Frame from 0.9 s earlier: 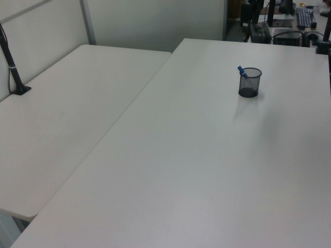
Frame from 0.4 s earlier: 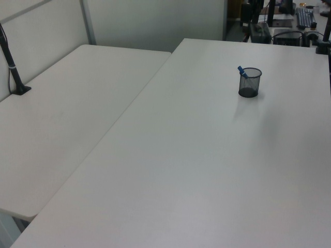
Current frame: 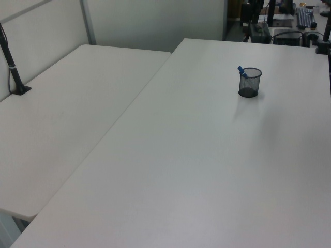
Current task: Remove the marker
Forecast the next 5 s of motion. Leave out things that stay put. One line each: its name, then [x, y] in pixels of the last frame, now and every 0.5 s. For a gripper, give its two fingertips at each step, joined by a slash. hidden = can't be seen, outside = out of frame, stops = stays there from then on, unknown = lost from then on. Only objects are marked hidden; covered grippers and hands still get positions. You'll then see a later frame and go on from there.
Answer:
blue and white marker: [247, 79] [247, 79] [247, 79] [247, 79] [247, 77] [249, 59] [249, 53] [243, 83] [234, 107] [232, 112] [232, 112]
gripper: [254, 24]/[245, 32] [255, 26]/[253, 35] [244, 47]/[244, 58] [243, 64]/[242, 73] [242, 70]/[241, 72] [241, 63]/[240, 65] [247, 28]/[246, 29] [236, 77]/[235, 78] [223, 98]/[221, 99] [221, 95]/[215, 101] [232, 52]/[223, 59]

